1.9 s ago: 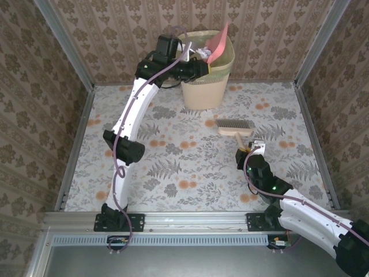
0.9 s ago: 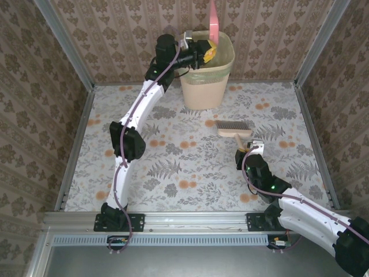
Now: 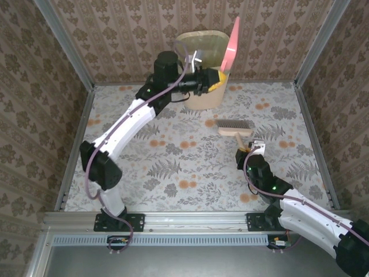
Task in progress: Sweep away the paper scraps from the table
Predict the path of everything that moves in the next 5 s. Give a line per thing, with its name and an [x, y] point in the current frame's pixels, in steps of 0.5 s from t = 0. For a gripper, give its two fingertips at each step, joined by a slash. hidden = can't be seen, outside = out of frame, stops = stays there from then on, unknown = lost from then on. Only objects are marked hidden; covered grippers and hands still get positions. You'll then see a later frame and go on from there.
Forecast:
pink dustpan: [230, 50] [211, 111] [197, 151] [202, 159] [204, 163] [205, 163] [207, 162] [208, 162] [208, 162] [208, 162] [211, 163]
beige hand brush: [236, 132] [242, 133] [249, 133] [258, 123] [283, 141] [277, 158] [271, 175] [266, 177] [254, 156] [249, 138] [252, 135]
purple crumpled paper scrap: hidden hidden hidden [267, 177] [267, 177] [267, 173] [267, 170] [267, 168] hidden [251, 139] [250, 140]
robot's left gripper: [223, 81]/[225, 78] [197, 136]/[200, 137] [180, 171]/[184, 173] [184, 178]/[188, 180] [185, 181]/[188, 184] [188, 181]/[191, 183] [188, 181]/[192, 184] [188, 181]/[192, 184] [188, 181]/[191, 184] [188, 180]/[191, 183] [194, 186]/[197, 190]
robot's right gripper: [240, 149]/[245, 149] [245, 149]/[249, 150] [250, 149]/[255, 150] [257, 136]/[263, 138] [273, 149]/[278, 152] [280, 172]/[284, 176] [275, 181]/[280, 185] [268, 179]/[273, 183] [254, 158]/[259, 161] [248, 145]/[254, 148] [271, 134]/[276, 137]

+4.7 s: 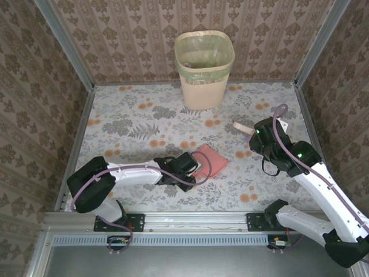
pink dustpan: [208, 162] [214, 164] [221, 165] [222, 164] [221, 162] [219, 159] [219, 159] [219, 159] [219, 159] [219, 156] [213, 149]
beige hand brush: [250, 132] [253, 137] [255, 142] [248, 146] [240, 149] [241, 146] [242, 145] [242, 145] [241, 147] [237, 149] [243, 146]
purple crumpled paper scrap: [251, 139] [248, 141] [245, 143] [237, 146] [227, 149] [225, 149] [225, 148] [226, 148] [225, 149] [223, 149] [215, 145]
robot's left gripper: [188, 181]/[192, 183] [198, 186]/[201, 189] [201, 179]/[204, 182] [199, 174]/[202, 177] [197, 173]/[203, 179] [193, 173]/[203, 182] [198, 171]/[206, 178] [200, 171]/[207, 178] [201, 173]/[205, 177] [201, 171]/[204, 174] [199, 170]/[203, 172]
robot's right gripper: [256, 138]/[261, 141] [272, 140]/[277, 143] [261, 147]/[266, 149] [242, 155]/[247, 156] [246, 154]/[252, 155] [247, 152]/[252, 154] [248, 152]/[253, 154] [249, 152]/[254, 154] [248, 152]/[253, 154] [244, 155]/[249, 156] [248, 157]/[253, 158]

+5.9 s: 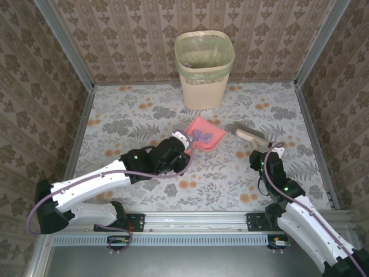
pink dustpan: [204, 135] [205, 96] [213, 65] [216, 58] [216, 42] [213, 30] [209, 28] [206, 26] [200, 35] [180, 90] [165, 137]
beige hand brush: [253, 138] [226, 138] [208, 144] [199, 145] [199, 145] [199, 145] [199, 145] [199, 145] [201, 144] [212, 140] [220, 136]
purple crumpled paper scrap: [202, 136] [200, 101] [208, 69] [210, 61] [207, 47] hidden hidden hidden hidden hidden hidden
robot's left gripper: [185, 155]/[189, 157] [185, 118]/[190, 121] [195, 86]/[200, 88] [201, 77]/[205, 76] [204, 63]/[206, 61] [206, 53]/[207, 49] [206, 55]/[206, 51] [202, 48]/[201, 44] [203, 55]/[202, 51] [187, 117]/[190, 117] [156, 159]/[160, 158]
robot's right gripper: [255, 152]/[259, 154] [236, 153]/[240, 153] [221, 157]/[225, 156] [213, 159]/[217, 157] [213, 159]/[217, 157] [213, 159]/[217, 157] [213, 158]/[217, 157] [213, 158]/[217, 157] [213, 157]/[217, 156] [218, 153]/[222, 151] [230, 152]/[234, 151]

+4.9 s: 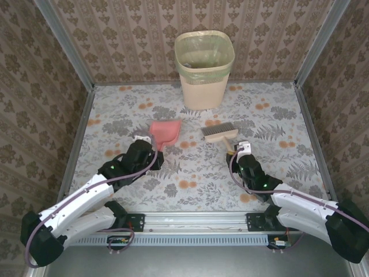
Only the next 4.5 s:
pink dustpan: [165, 134] [166, 147] [172, 142] stops
beige hand brush: [221, 136] [218, 137] [213, 137] stops
robot's left gripper: [157, 155]/[161, 155] [160, 166]/[164, 166] [166, 159]/[172, 159] [157, 153]/[175, 152] [125, 134]/[146, 129] [106, 132]/[127, 126] [99, 139]/[119, 134] [105, 135]/[125, 132] stops
robot's right gripper: [229, 152]/[234, 151] [224, 153]/[229, 152] [220, 151]/[224, 150] [218, 150]/[228, 148] [245, 140]/[266, 144] [261, 134]/[282, 139] [252, 129]/[274, 130] [245, 130]/[265, 128] stops

